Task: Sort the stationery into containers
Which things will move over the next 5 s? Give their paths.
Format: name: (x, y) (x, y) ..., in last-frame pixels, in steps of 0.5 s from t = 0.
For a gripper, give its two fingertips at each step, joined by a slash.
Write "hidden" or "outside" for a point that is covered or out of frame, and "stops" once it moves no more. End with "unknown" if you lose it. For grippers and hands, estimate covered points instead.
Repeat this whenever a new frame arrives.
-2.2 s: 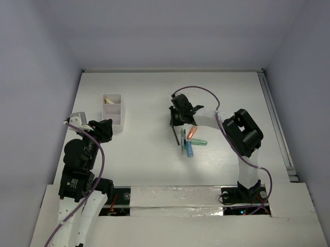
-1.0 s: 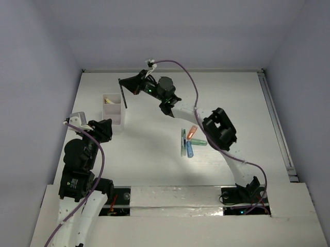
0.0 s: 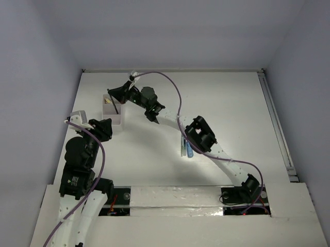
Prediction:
black pen: (113, 101) (109, 112) (106, 114) stops
clear pale green pen: (182, 142) (182, 142) (182, 142) (182, 142) (182, 142) (182, 142) (183, 141) (181, 139) (175, 137) (141, 114) (112, 99)
blue highlighter: (189, 149) (189, 149) (189, 149) (189, 149) (189, 149) (189, 149) (191, 149) (196, 147) (201, 146) stops
robot's right gripper: (109, 91)/(109, 91) (110, 98)/(115, 93) (130, 95)/(130, 95) (179, 125)/(182, 124) (183, 129)/(185, 128) (182, 130)/(184, 130) (180, 131)/(182, 130) (180, 131)/(181, 130) (169, 126)/(169, 126) (129, 82)/(129, 82) (109, 84)/(109, 84)

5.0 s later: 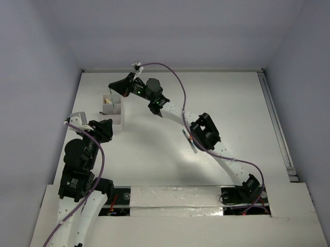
clear pale green pen: (112, 99) (113, 96) (117, 107) (118, 108) (118, 108) (118, 108) (118, 108) (118, 108) (118, 108) (113, 109) (110, 109)
dark green pen with clear cap: (190, 141) (190, 141) (190, 141) (190, 141) (190, 141) (190, 141) (189, 141) (171, 132) (123, 104) (114, 100) (113, 105)
robot's right gripper: (109, 85)/(109, 85) (111, 83)/(111, 83) (113, 96)/(117, 93) (124, 93)/(124, 93) (175, 116)/(181, 114) (184, 129)/(188, 128) (184, 131)/(185, 131) (165, 121)/(165, 121) (118, 92)/(118, 92) (107, 86)/(107, 86) (110, 95)/(112, 93)

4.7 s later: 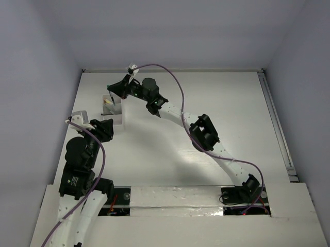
dark green pen with clear cap: (112, 99) (113, 108) (111, 110) (110, 112) (108, 114) (108, 114) (108, 114) (108, 114) hidden hidden hidden
robot's left gripper: (107, 120)/(112, 119) (107, 120)/(111, 119) (110, 118)/(112, 118) (150, 121)/(151, 121) (183, 119)/(188, 120) (190, 122)/(198, 125) (191, 125)/(198, 128) (182, 123)/(186, 125) (129, 110)/(133, 108) (106, 110)/(110, 107) (106, 110)/(110, 108)
robot's right gripper: (108, 87)/(108, 87) (111, 102)/(115, 98) (127, 93)/(127, 93) (184, 119)/(184, 119) (216, 121)/(222, 123) (217, 123)/(225, 125) (215, 122)/(223, 124) (212, 123)/(219, 125) (207, 125)/(214, 126) (205, 125)/(212, 125) (204, 126)/(210, 126)

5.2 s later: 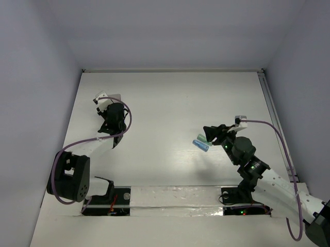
blue highlighter: (201, 146) (201, 146) (201, 146) (201, 146) (201, 146) (201, 146) (201, 146) (201, 146) (191, 136) (180, 124) (144, 118)
robot's left gripper: (107, 110)/(111, 108) (107, 110)/(112, 107) (106, 109)/(115, 103) (124, 104)/(127, 103) (137, 113)/(140, 113) (138, 115)/(142, 115) (138, 115)/(142, 115) (138, 115)/(141, 115) (137, 115)/(141, 115) (136, 116)/(139, 115) (125, 116)/(129, 115)
robot's right gripper: (205, 125)/(211, 126) (204, 126)/(211, 126) (202, 129)/(207, 129) (201, 128)/(201, 128) (192, 135)/(197, 134) (194, 140)/(198, 138) (192, 145)/(198, 142) (193, 145)/(198, 142) (195, 146)/(198, 144) (182, 130)/(185, 129) (140, 111)/(142, 110)

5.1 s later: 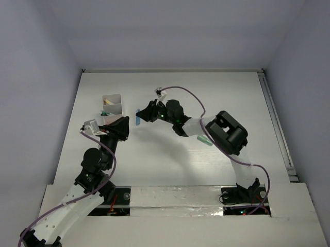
blue highlighter: (138, 117) (121, 114) (117, 117) (117, 121) hidden hidden hidden hidden hidden hidden hidden
green highlighter: (205, 140) hidden hidden hidden hidden (205, 140) (205, 140) (205, 140) (206, 140) (202, 137) (180, 131)
robot's left gripper: (124, 116)/(127, 116) (123, 117)/(126, 117) (123, 117)/(127, 117) (125, 118)/(129, 117) (125, 118)/(129, 117) (129, 118)/(133, 117) (131, 118)/(135, 117) (131, 118)/(135, 117) (131, 118)/(135, 117) stops
robot's right gripper: (136, 112)/(138, 112) (119, 109)/(121, 108) (118, 110)/(120, 109) (116, 113)/(120, 110) (122, 113)/(124, 112) (173, 114)/(173, 114) (196, 137)/(204, 132) (196, 138)/(203, 133) (199, 140)/(205, 135) (200, 139)/(203, 136) (147, 126)/(149, 123)

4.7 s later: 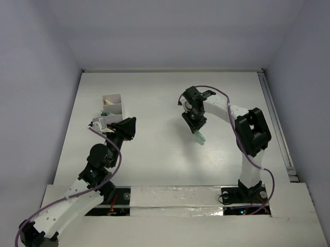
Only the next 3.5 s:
green highlighter: (199, 135) (168, 127) (137, 120) (116, 115) hidden hidden hidden hidden
robot's left gripper: (130, 117)/(135, 117) (123, 117)/(127, 117) (118, 119)/(122, 118) (119, 119)/(123, 118) (119, 119)/(123, 118) (119, 119)/(124, 118) (130, 121)/(138, 120) (134, 118)/(144, 117)
robot's right gripper: (193, 133)/(196, 131) (128, 124)/(130, 121) (116, 115)/(118, 113) (115, 111)/(116, 109) (115, 112)/(118, 108) (121, 114)/(124, 111) (169, 108)/(169, 108) (213, 107)/(227, 109)

